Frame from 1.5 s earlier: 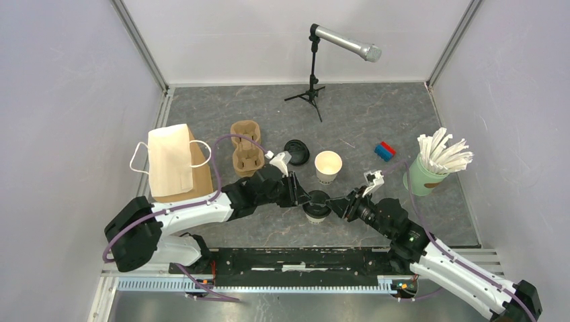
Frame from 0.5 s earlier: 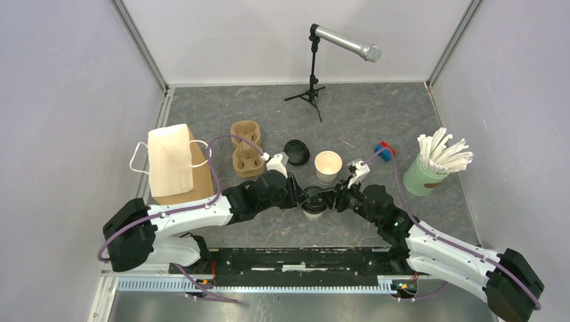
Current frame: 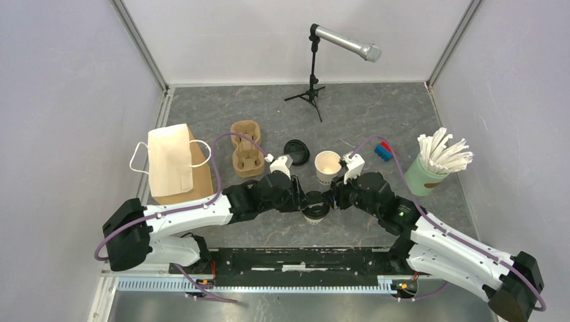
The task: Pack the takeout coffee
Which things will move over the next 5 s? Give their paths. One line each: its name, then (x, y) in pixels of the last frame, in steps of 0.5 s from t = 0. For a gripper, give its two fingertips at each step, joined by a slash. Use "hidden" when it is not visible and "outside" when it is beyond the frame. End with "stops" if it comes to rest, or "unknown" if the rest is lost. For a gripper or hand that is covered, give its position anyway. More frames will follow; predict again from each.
black plastic lid: (297, 151) (297, 151) (297, 151) (297, 151) (297, 151) (296, 150) (297, 146) (305, 143) (324, 159) (330, 165) (332, 168)
robot's left gripper: (301, 202)/(309, 201) (299, 202)/(308, 202) (290, 187)/(307, 189) (269, 153)/(281, 152) (280, 147)/(288, 147) (283, 148)/(283, 148) (283, 143)/(283, 143) (292, 140)/(292, 140) (315, 161)/(315, 161) (322, 168)/(322, 168) (325, 172)/(325, 172)
robot's right gripper: (322, 194)/(330, 189) (322, 196)/(328, 192) (321, 190)/(337, 179) (329, 184)/(351, 169) (331, 186)/(353, 170) (331, 185)/(354, 169) (331, 188)/(353, 173) (326, 173)/(348, 152) (320, 179)/(341, 155) stops

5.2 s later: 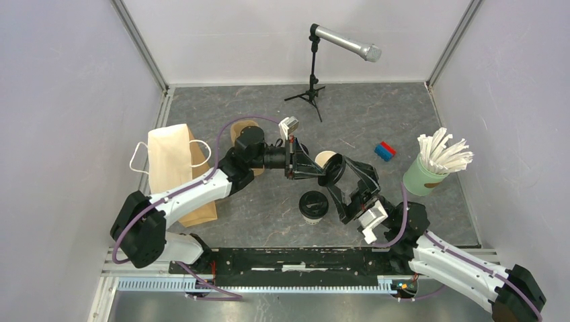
black plastic lid: (332, 170) (330, 159) (328, 148) (325, 154) (324, 156) (323, 156) (324, 157) (323, 155) (322, 153) (321, 146) (321, 142)
robot's left gripper: (325, 173)/(325, 173) (303, 160)/(314, 152) (270, 160)/(289, 158) (256, 170)/(275, 172) (253, 170)/(273, 173) (253, 170)/(272, 173) (252, 170)/(272, 172) (252, 169)/(271, 173) (252, 169)/(272, 173) (252, 164)/(273, 165) (286, 141)/(303, 141)
robot's right gripper: (321, 179)/(340, 159) (325, 166)/(344, 147) (324, 154)/(343, 138) (319, 164)/(335, 147) (324, 168)/(340, 152) (325, 167)/(339, 151) (326, 170)/(341, 153) (325, 168)/(339, 151) (324, 168)/(336, 153) (326, 161)/(342, 146) (341, 155)/(368, 144)

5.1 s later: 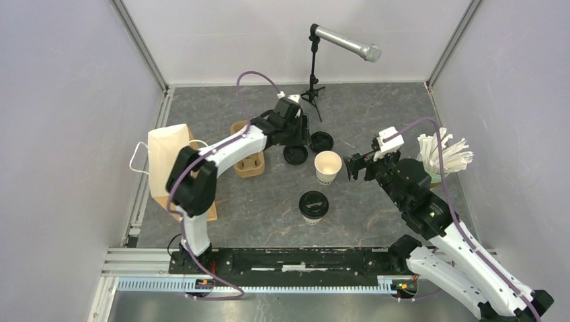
black plastic lid: (322, 142) (322, 141) (322, 138) (318, 127) (320, 134) (327, 149) (333, 158) (338, 165) (340, 166) (340, 165) (342, 154)
robot's left gripper: (295, 141)/(309, 140) (308, 140)/(313, 140) (312, 139)/(312, 139) (310, 116)/(310, 116) (314, 137)/(314, 137) (333, 165)/(333, 165) (334, 166)/(334, 166) (335, 167)/(335, 167) (336, 168)/(336, 168) (336, 169)/(336, 169) (321, 161)/(328, 150)
robot's right gripper: (343, 156)/(370, 145) (341, 163)/(366, 149) (340, 167)/(364, 151) (339, 164)/(363, 149) (334, 172)/(357, 151) (331, 171)/(355, 148) (331, 177)/(354, 153) (329, 177)/(353, 153) (329, 177)/(351, 154) (329, 176)/(349, 155) (334, 163)/(354, 142)

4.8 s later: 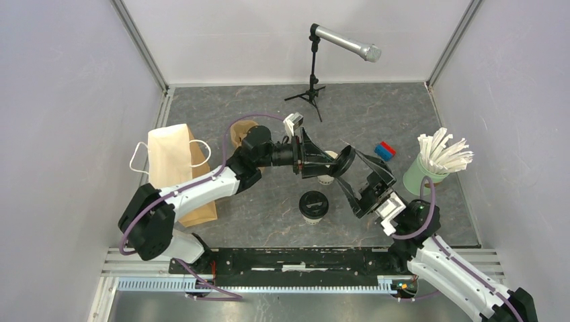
black plastic lid: (342, 162) (342, 138) (334, 145) (329, 155) (329, 162) stops
robot's left gripper: (331, 169)/(335, 160) (292, 150)/(307, 142) (279, 162)/(297, 157) (280, 166)/(297, 161) (280, 167)/(296, 161) (289, 167)/(303, 163) (300, 158)/(315, 157) (306, 156)/(321, 158) (309, 156)/(324, 159) stops
robot's right gripper: (332, 172)/(351, 151) (336, 143)/(358, 126) (330, 163)/(347, 145) (325, 164)/(340, 146) (327, 168)/(342, 150) (325, 164)/(339, 148) (338, 165)/(352, 154) (337, 164)/(348, 159) (337, 162)/(345, 159) stops

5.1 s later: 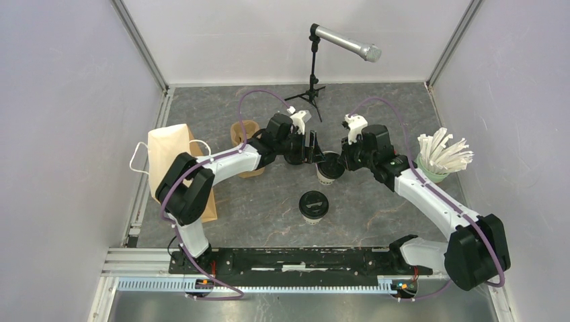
black plastic lid: (330, 165) (330, 163) (330, 160) (331, 157) (331, 155) (332, 153) (332, 151) stops
white paper cup: (329, 167) (330, 166) (330, 164) (330, 162) (330, 160) (331, 158) stops
robot's left gripper: (311, 156)/(325, 159) (312, 157)/(326, 160) (312, 157)/(326, 159) (314, 152)/(325, 154) (318, 149)/(324, 150) stops
robot's right gripper: (340, 158)/(342, 157) (338, 156)/(340, 155) (338, 152)/(340, 151) (337, 149)/(342, 147) (338, 149)/(343, 147) (340, 146)/(343, 145) (340, 144)/(343, 143) stops

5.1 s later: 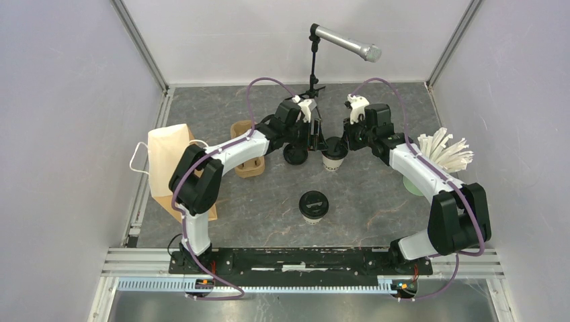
robot's left gripper: (314, 146)/(327, 148) (316, 148)/(328, 149) (320, 150)/(330, 150) (313, 145)/(326, 144) (317, 145)/(326, 144) (318, 146)/(327, 146) (319, 147)/(329, 147) (320, 147)/(329, 147) (320, 148)/(328, 148) (320, 151)/(328, 150) (323, 154)/(330, 153)
robot's right gripper: (342, 141)/(344, 140) (341, 141)/(344, 140) (338, 143)/(344, 141) (336, 144)/(342, 141) (337, 141)/(346, 138) (339, 146)/(346, 145) (340, 152)/(348, 151) stops

